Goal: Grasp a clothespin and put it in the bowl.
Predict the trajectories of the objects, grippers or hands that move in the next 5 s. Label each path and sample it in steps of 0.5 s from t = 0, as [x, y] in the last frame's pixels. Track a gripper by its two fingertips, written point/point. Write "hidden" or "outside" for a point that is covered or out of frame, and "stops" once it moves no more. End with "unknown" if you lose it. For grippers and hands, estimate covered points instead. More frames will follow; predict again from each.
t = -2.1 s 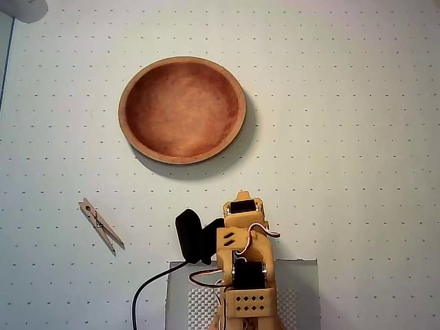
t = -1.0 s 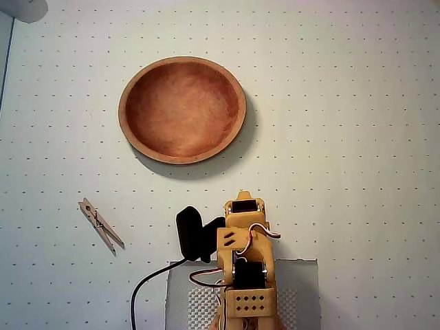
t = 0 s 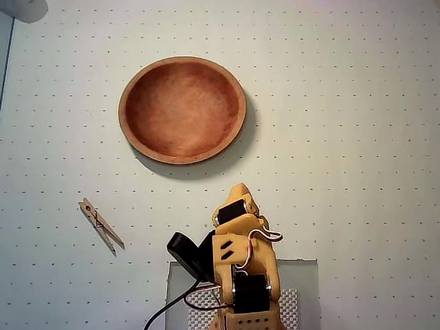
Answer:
gripper: [241, 185]/[241, 185] [242, 160]/[242, 160] [218, 179]/[218, 179] [164, 197]/[164, 197] [103, 224]/[103, 224] [101, 202]/[101, 202] [114, 192]/[114, 192] [94, 214]/[94, 214] [94, 215]/[89, 220] [107, 203]/[89, 219] [109, 203]/[92, 219]

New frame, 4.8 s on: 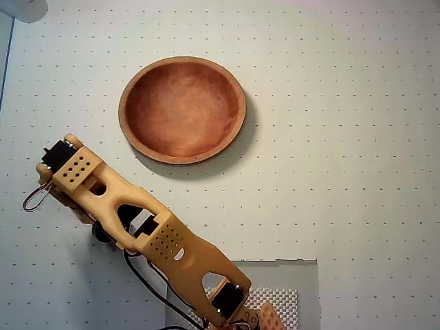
gripper: [111, 203]/[92, 218] [102, 205]/[86, 220] [105, 207]/[89, 223] [105, 207]/[91, 220] [106, 207]/[99, 213] [88, 188]/[80, 193] [126, 139]/[118, 143] [189, 111]/[180, 113] [201, 112]/[192, 114] [184, 112]/[176, 114] [183, 110]/[175, 112]

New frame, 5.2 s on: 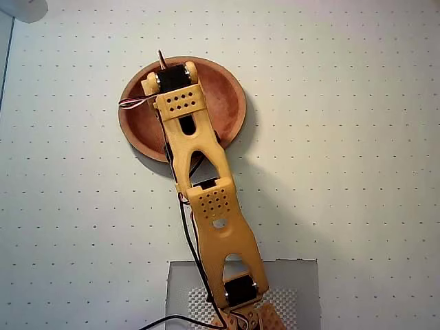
gripper: [183, 113]/[175, 115] [187, 126]/[179, 128] [186, 124]/[174, 128] [186, 124]/[167, 131] [189, 113]/[168, 119] [175, 124]/[172, 125] [171, 110]/[171, 110] [254, 61]/[254, 61] [297, 79]/[297, 79] [280, 104]/[280, 103] [270, 134]/[270, 134]

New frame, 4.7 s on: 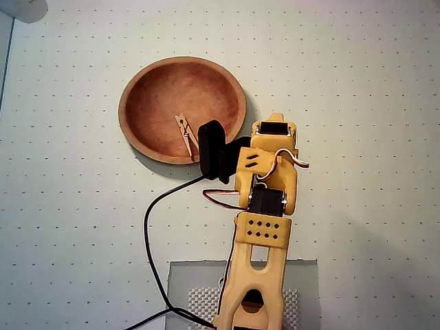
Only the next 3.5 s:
gripper: [278, 117]/[278, 117] [251, 143]/[251, 143] [240, 164]/[240, 163] [240, 178]/[240, 178] [249, 192]/[249, 191] stops

